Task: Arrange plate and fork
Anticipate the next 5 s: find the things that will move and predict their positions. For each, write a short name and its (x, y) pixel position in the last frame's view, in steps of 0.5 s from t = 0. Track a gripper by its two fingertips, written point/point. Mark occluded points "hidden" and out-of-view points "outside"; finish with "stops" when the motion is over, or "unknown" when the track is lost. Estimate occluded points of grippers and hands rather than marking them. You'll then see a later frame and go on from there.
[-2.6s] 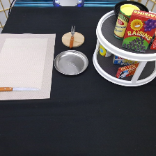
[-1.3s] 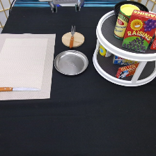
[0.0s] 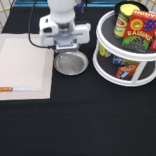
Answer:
round metal plate: (71, 63) (71, 63) (70, 64) (67, 65) (58, 65) (48, 65) (37, 65) (28, 64) (20, 62) (18, 62) (18, 62)
gripper: (57, 51)/(74, 50) (61, 60)/(77, 58) (61, 63)/(76, 62) (57, 66)/(73, 65) (49, 66)/(65, 66) (38, 65)/(54, 66) (28, 65)/(44, 66) (19, 63)/(34, 65) (11, 60)/(26, 63) (10, 59)/(26, 62) (15, 50)/(33, 53)

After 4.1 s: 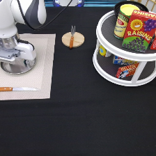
gripper: (10, 60)/(25, 63) (10, 58)/(27, 61) (17, 48)/(35, 51) (31, 40)/(48, 41) (44, 34)/(62, 34) (57, 32)/(74, 31) (68, 31)/(83, 32) (65, 31)/(80, 30) (61, 36)/(76, 33) (67, 36)/(81, 36) (65, 38)/(79, 38)

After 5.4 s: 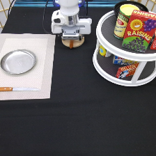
fork with wooden handle: (72, 37) (72, 37) (68, 37) (63, 31) (52, 28) (40, 26) (33, 25) (35, 26) (39, 28) (42, 29) (36, 30)
gripper: (65, 39)/(79, 40) (65, 40)/(74, 41) (66, 40)/(69, 40) (61, 35)/(64, 35) (48, 31)/(51, 32) (35, 29)/(37, 30) (27, 26)/(29, 27) (30, 28)/(31, 29) (36, 31)/(36, 32) (38, 31)/(38, 32) (32, 31)/(32, 33)

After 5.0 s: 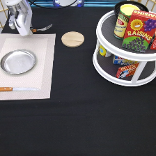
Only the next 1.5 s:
fork with wooden handle: (36, 30) (31, 34) (28, 37) (28, 39)
gripper: (32, 31)/(32, 33) (27, 35)/(26, 37) (23, 38)/(23, 40) (24, 38)/(23, 40)

